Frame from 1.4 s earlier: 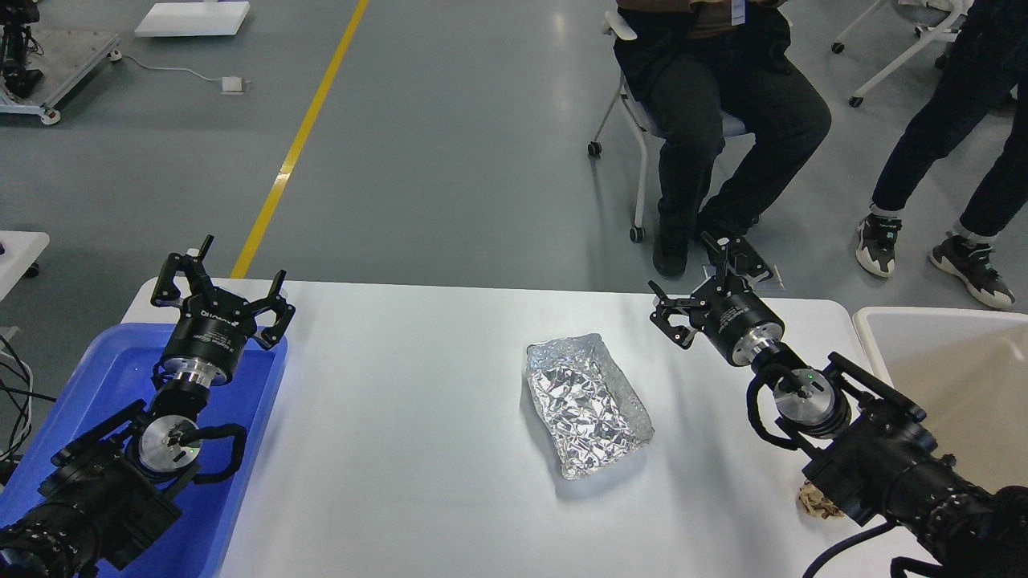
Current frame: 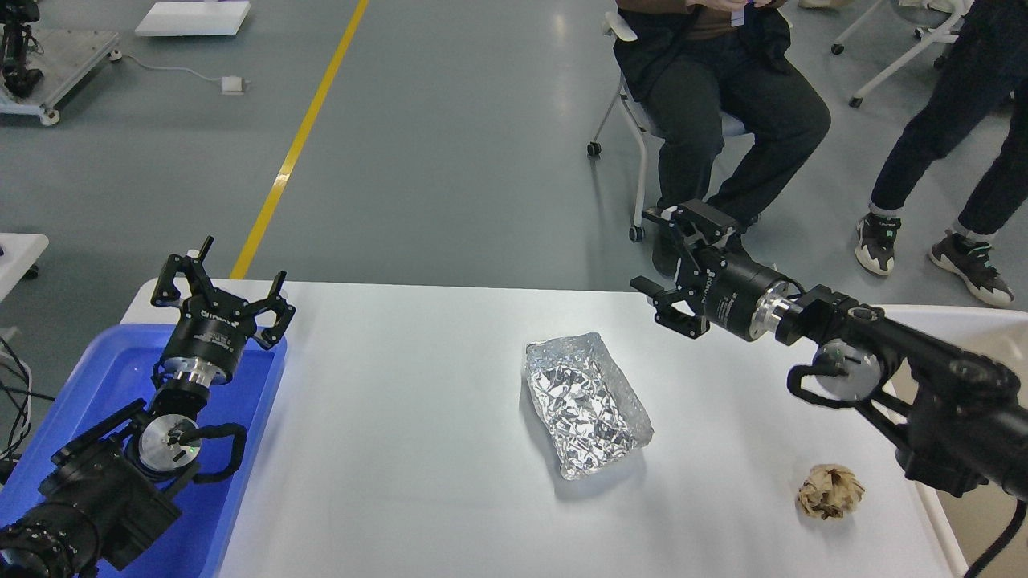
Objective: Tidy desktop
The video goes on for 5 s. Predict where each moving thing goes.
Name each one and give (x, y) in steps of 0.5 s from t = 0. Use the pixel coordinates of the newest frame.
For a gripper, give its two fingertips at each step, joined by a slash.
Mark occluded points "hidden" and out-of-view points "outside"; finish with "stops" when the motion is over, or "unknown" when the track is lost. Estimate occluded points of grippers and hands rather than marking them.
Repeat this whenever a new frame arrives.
crinkled aluminum foil tray: (586, 405) (586, 405) (586, 405) (586, 405) (585, 405) (583, 398) (600, 338) (650, 264) (776, 234) (869, 271) (950, 331)
robot's right gripper: (659, 199)/(642, 262) (578, 301)/(612, 332) (592, 360)/(638, 360) (593, 387)/(638, 382) (619, 400)/(626, 399) (625, 407)/(625, 407) (623, 360)/(623, 360) (674, 282)/(674, 282) (775, 250)/(775, 250) (959, 274)/(959, 274) outside

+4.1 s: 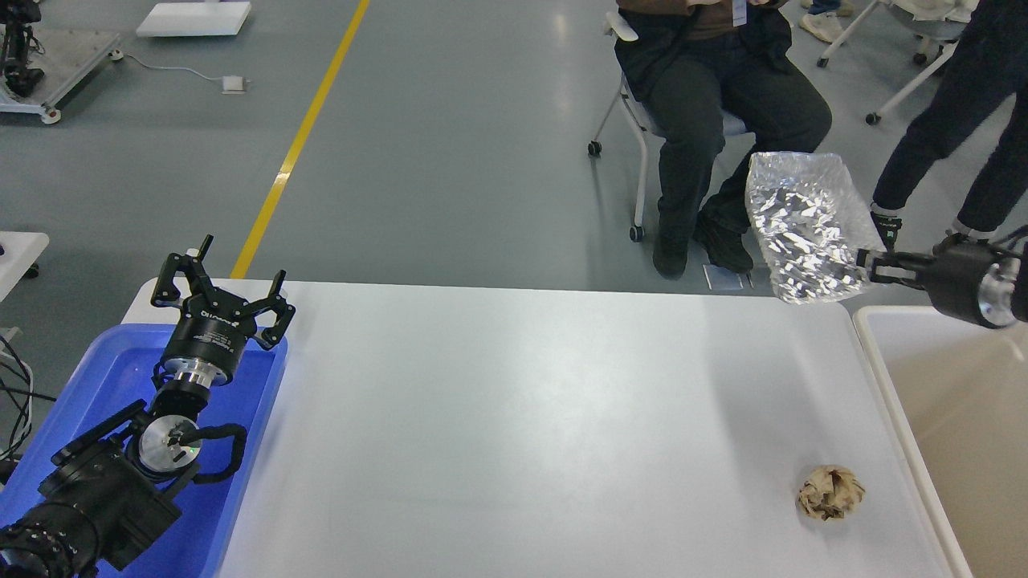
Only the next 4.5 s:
crinkled aluminum foil tray: (810, 226) (890, 287) (971, 347) (987, 395) (1023, 396) hidden hidden hidden hidden hidden
robot's right gripper: (828, 243)/(828, 243) (993, 293)/(993, 293) outside outside outside outside (1004, 271)/outside (950, 142)/(914, 205) (876, 112)/(812, 163) (774, 187)/(712, 221)

